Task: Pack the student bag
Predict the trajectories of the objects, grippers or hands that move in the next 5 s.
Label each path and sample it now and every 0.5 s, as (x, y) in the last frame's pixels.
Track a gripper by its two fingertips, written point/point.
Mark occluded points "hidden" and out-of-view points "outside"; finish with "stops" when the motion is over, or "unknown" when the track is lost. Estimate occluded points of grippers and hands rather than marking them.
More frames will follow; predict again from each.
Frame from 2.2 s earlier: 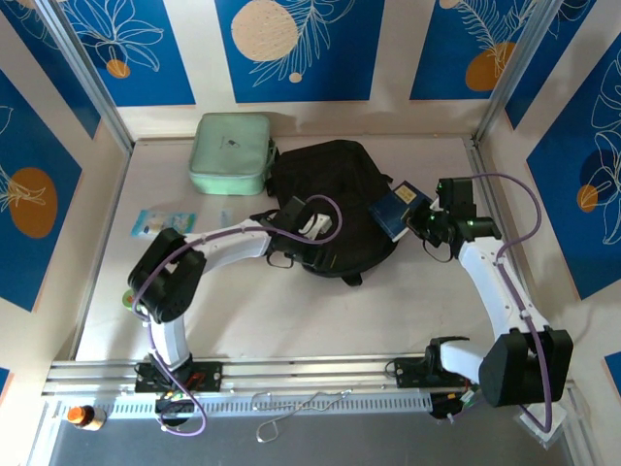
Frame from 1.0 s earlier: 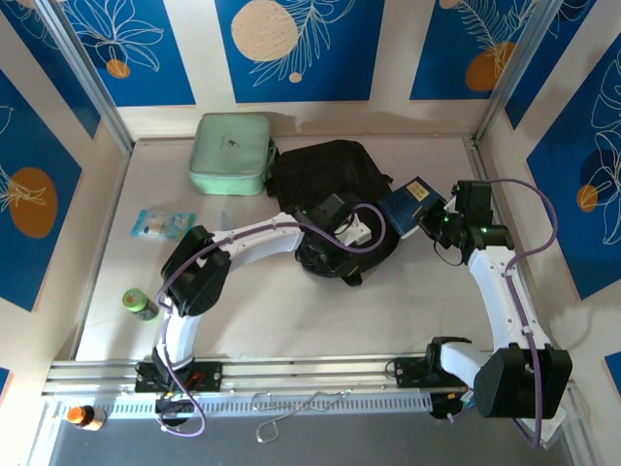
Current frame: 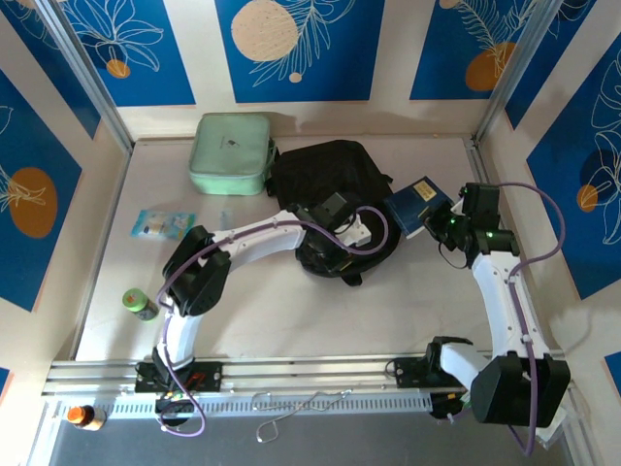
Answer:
dark blue notebook: (418, 207) (435, 207) (426, 216) (388, 224) (364, 219) (357, 215) (353, 211) (351, 211) (350, 212) (348, 213) hidden
left gripper: (343, 269)/(349, 263) (334, 232)/(339, 225) (336, 199)/(340, 193) (342, 197)/(346, 190) (345, 198)/(349, 191) (345, 198)/(349, 191) (345, 198)/(348, 190) (345, 200)/(349, 192) (346, 201)/(350, 194) (347, 212)/(354, 202) (322, 225)/(326, 209)
right gripper: (422, 216)/(424, 222) (437, 219)/(439, 226) (429, 229)/(432, 236) (395, 233)/(399, 239) (373, 227)/(377, 234) (365, 221)/(369, 229) (360, 215)/(365, 223) (360, 216)/(367, 228) (360, 219)/(371, 236) (369, 222)/(381, 242) (389, 224)/(398, 241)

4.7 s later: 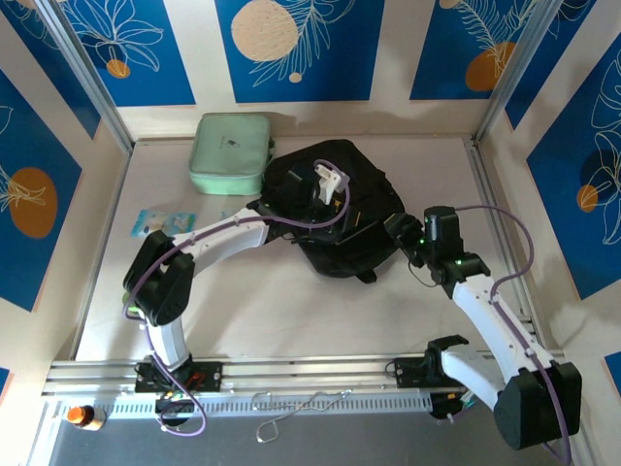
black backpack: (337, 207) (338, 207) (338, 207) (341, 206) (346, 206) (352, 207) stops
left gripper: (347, 231)/(358, 217) (305, 220)/(305, 204) (292, 221)/(292, 206) (292, 223)/(295, 211) (299, 222)/(302, 211) (306, 221)/(309, 211) stops
right gripper: (385, 223)/(395, 242) (392, 224)/(401, 240) (391, 225)/(401, 241) (390, 234)/(404, 253) (392, 235)/(406, 254) (394, 235)/(407, 255) (390, 234)/(404, 253) (376, 230)/(394, 248) (372, 230)/(391, 248) (367, 229)/(388, 248) (352, 238)/(372, 256)

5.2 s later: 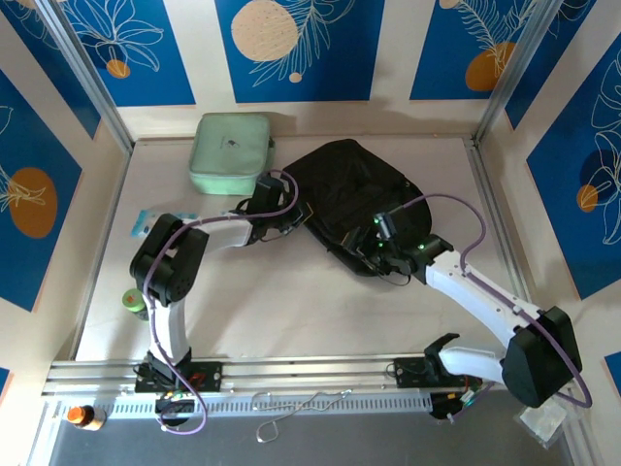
black backpack: (358, 206) (359, 207) (360, 208) (360, 208) (360, 206) (361, 205) (358, 203) (351, 202) (344, 200) stops
left gripper: (307, 221)/(311, 214) (310, 216)/(315, 207) (310, 216)/(315, 207) (310, 216)/(315, 207) (308, 213)/(313, 205) (307, 210)/(311, 202) (305, 211)/(309, 204) (304, 219)/(309, 212) (303, 227)/(308, 220) (305, 232)/(310, 225) (306, 232)/(311, 226)
right gripper: (343, 244)/(362, 261) (327, 242)/(348, 262) (328, 236)/(345, 253) (336, 240)/(341, 247) (344, 247)/(349, 253) (353, 253)/(357, 259) (353, 257)/(357, 262) (341, 255)/(344, 261) (330, 254)/(331, 260) (335, 252)/(336, 260) (346, 253)/(347, 260)

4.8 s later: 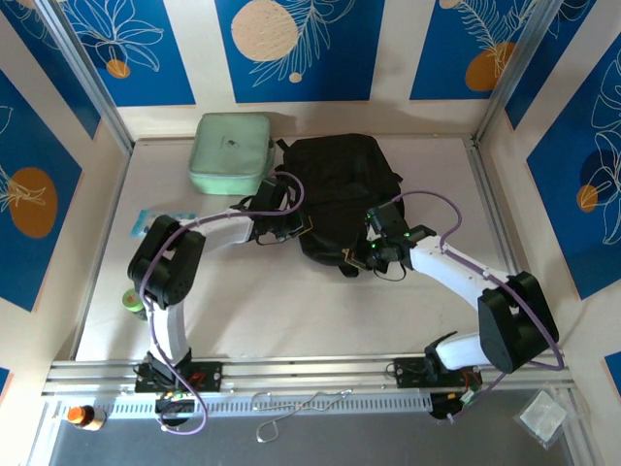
black backpack: (343, 199) (343, 198) (334, 196) (332, 196) stops
left gripper: (307, 233)/(311, 227) (305, 231)/(310, 225) (286, 237)/(294, 225) (283, 240)/(291, 226) (283, 241)/(290, 230) (282, 244)/(288, 237) (283, 245)/(289, 238) (278, 241)/(282, 230) (297, 241)/(303, 225) (319, 254)/(318, 231) (321, 257)/(319, 240)
right gripper: (345, 252)/(346, 259) (346, 253)/(347, 261) (305, 237)/(307, 246) (293, 238)/(295, 247) (293, 244)/(295, 252) (310, 252)/(311, 261) (346, 252)/(347, 259) (349, 242)/(350, 250) (335, 238)/(336, 247) (335, 242)/(336, 250) (346, 244)/(347, 251)

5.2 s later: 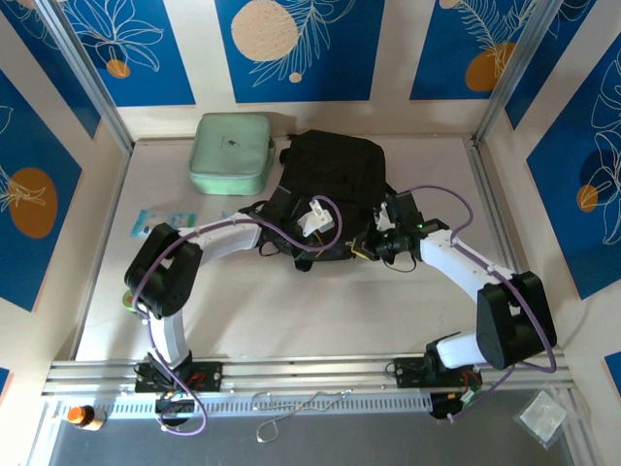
black backpack: (328, 195) (328, 198) (324, 200) (318, 201) (317, 203) (318, 204) (321, 210) (335, 227) (339, 231) (332, 233) (324, 236)
left gripper: (318, 254)/(321, 244) (314, 256)/(317, 249) (307, 268)/(311, 262) (310, 273)/(310, 254) (329, 271)/(327, 247) (333, 269)/(334, 257) (337, 274)/(340, 267) (355, 294)/(356, 277) (350, 263)/(351, 245) (345, 244)/(348, 230) (342, 231)/(346, 221)
right gripper: (351, 244)/(352, 250) (371, 233)/(372, 238) (371, 220)/(372, 225) (358, 217)/(359, 223) (358, 218)/(359, 224) (363, 215)/(363, 221) (369, 215)/(370, 221) (386, 217)/(390, 224) (385, 203)/(393, 215) (378, 211)/(385, 221) (372, 225)/(375, 232)

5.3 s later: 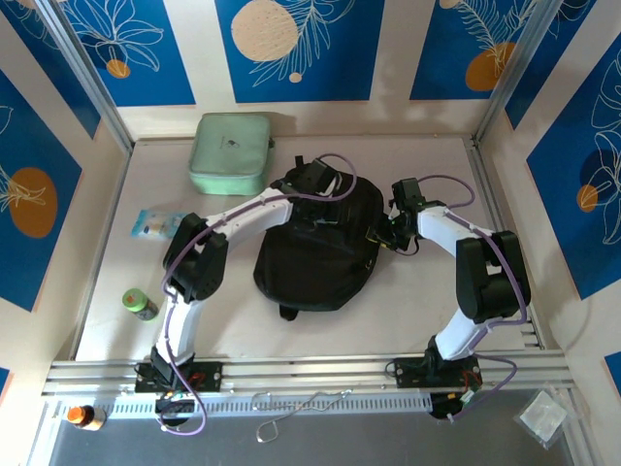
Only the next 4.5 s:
left gripper: (341, 223)/(344, 216) (341, 226)/(344, 219) (341, 229)/(344, 222) (336, 230)/(340, 225) (311, 227)/(315, 221) (291, 226)/(295, 219) (262, 223)/(274, 217) (228, 237)/(245, 232) (224, 241)/(233, 239) (224, 246)/(230, 244)
right gripper: (368, 234)/(370, 239) (368, 234)/(370, 239) (368, 235)/(370, 240) (369, 233)/(371, 238) (374, 226)/(376, 230) (377, 217)/(380, 223) (376, 207)/(387, 219) (366, 215)/(380, 228) (364, 220)/(377, 233) (362, 220)/(376, 233)

